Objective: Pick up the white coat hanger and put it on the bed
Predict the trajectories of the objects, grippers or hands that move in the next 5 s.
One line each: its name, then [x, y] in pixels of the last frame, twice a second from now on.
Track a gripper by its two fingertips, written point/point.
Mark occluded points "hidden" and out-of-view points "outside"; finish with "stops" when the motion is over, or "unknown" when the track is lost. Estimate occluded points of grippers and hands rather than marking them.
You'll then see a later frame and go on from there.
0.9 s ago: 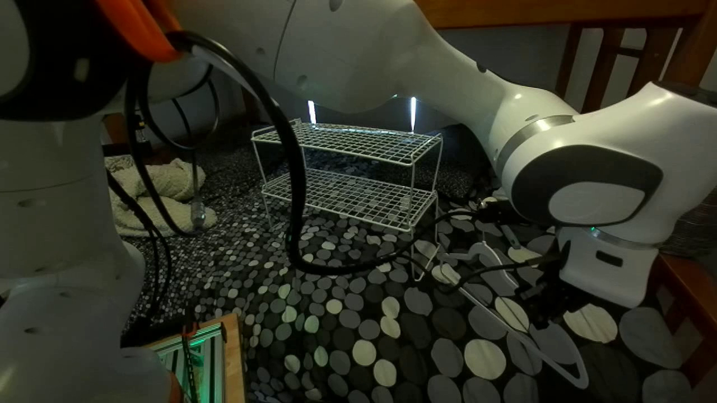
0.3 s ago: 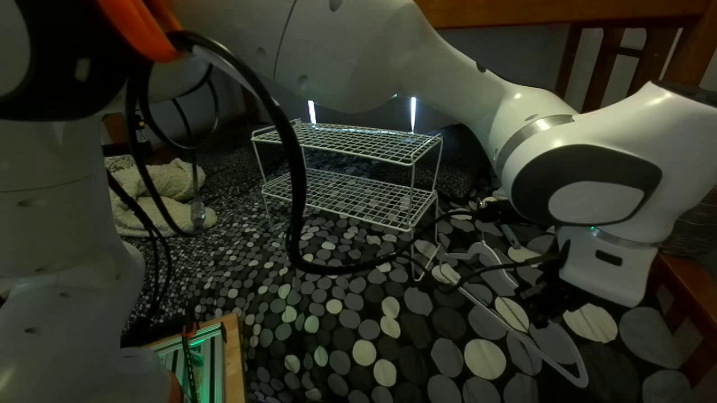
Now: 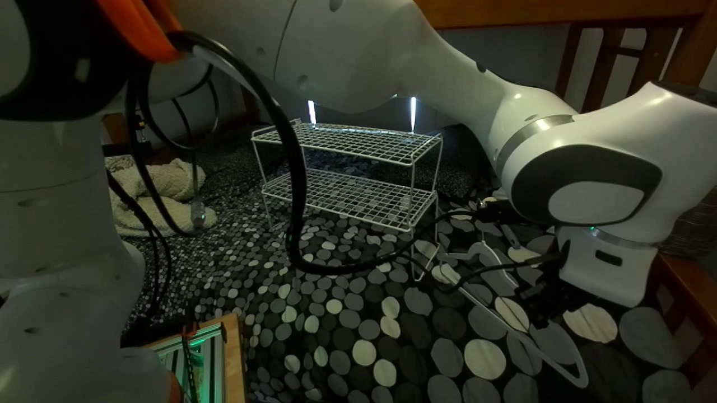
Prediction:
white coat hanger: [507, 307] [504, 301] [500, 294] [488, 281] [477, 271] [469, 268] [457, 267] [446, 267] [439, 271] [430, 287] [428, 291]
gripper: [536, 326]/[538, 325] [529, 317]/[531, 317] [526, 314]/[528, 313] [505, 293]/[507, 293] [488, 281]/[489, 281] [485, 278]/[486, 278] [461, 277]/[462, 277] [445, 280]/[447, 280] [437, 285]/[439, 285] [425, 292]/[440, 288] [417, 291]/[450, 283]

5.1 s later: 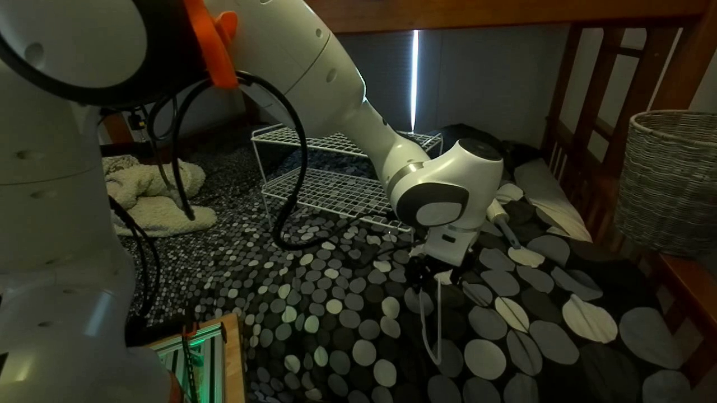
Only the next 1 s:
gripper: [417, 291]/[451, 283] [440, 290]/[471, 274] [462, 263]/[479, 235]

